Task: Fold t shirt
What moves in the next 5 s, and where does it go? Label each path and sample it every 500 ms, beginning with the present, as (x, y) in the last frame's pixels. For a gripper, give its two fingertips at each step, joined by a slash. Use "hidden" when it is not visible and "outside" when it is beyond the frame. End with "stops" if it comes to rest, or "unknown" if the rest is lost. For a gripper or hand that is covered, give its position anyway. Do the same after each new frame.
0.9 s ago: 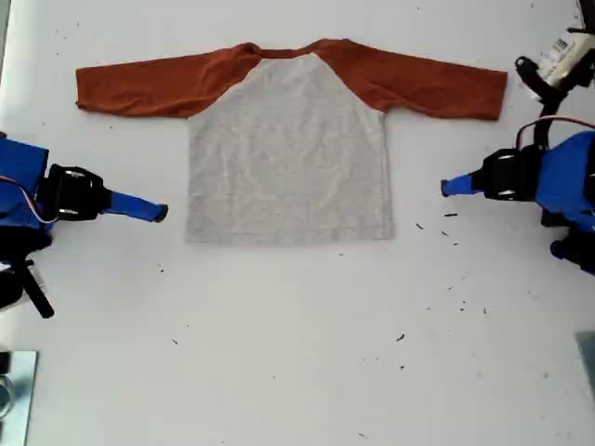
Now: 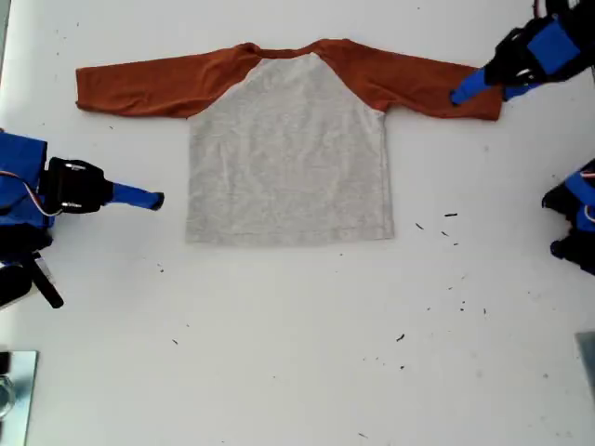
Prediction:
gray shirt with rust sleeves: (290, 134) (290, 134) (301, 133) (284, 135) (277, 137) (274, 138) (273, 138) (273, 138) (273, 138) (273, 138) (277, 140)
robot's left gripper: (158, 209)/(158, 209) (158, 212)/(158, 212) (158, 212)/(158, 212) (157, 217)/(157, 217) (157, 217)/(157, 217) (158, 217)/(159, 218) (140, 213)/(141, 213) (108, 94)/(139, 74) (90, 101)/(115, 79) (106, 115)/(125, 98) (111, 84)/(112, 84)
robot's right gripper: (504, 87)/(467, 89) (516, 65)/(481, 67) (506, 66)/(500, 67) (454, 39)/(450, 40) (311, 113)/(292, 123) (459, 130)/(452, 131) (470, 177)/(467, 177) (461, 178)/(458, 178) (461, 178)/(458, 179) (460, 181)/(457, 182) (459, 183)/(456, 183)

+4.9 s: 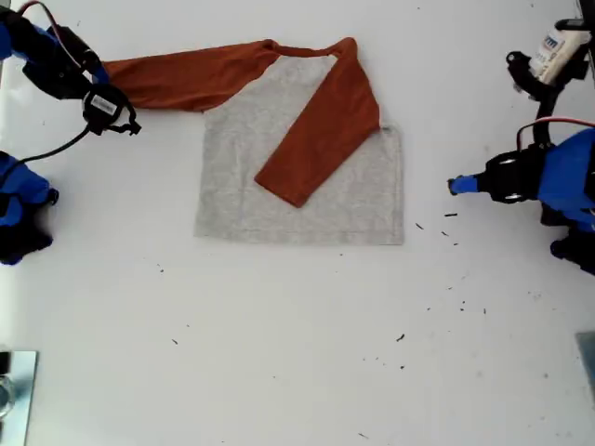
gray shirt with rust sleeves: (271, 138) (293, 146) (299, 150) (300, 151) (300, 151) (300, 151) (299, 151) (304, 154) (301, 156) (293, 155) (291, 144)
robot's left gripper: (109, 95)/(110, 95) (198, 75)/(199, 75) (272, 126)/(293, 126) (166, 138)/(172, 136) (172, 170)/(182, 168) (196, 211)/(228, 214) (203, 220)/(220, 222) (220, 221)/(222, 221) (211, 295)/(212, 296) (210, 177)/(211, 177) (184, 103)/(211, 91)
robot's right gripper: (459, 183)/(456, 183) (459, 183)/(456, 183) (459, 183)/(456, 183) (459, 183)/(456, 183) (462, 172)/(444, 174) (422, 198)/(383, 206) (413, 211)/(385, 217) (396, 214)/(392, 215) (426, 262)/(422, 263) (385, 145)/(382, 145) (435, 53)/(420, 43)

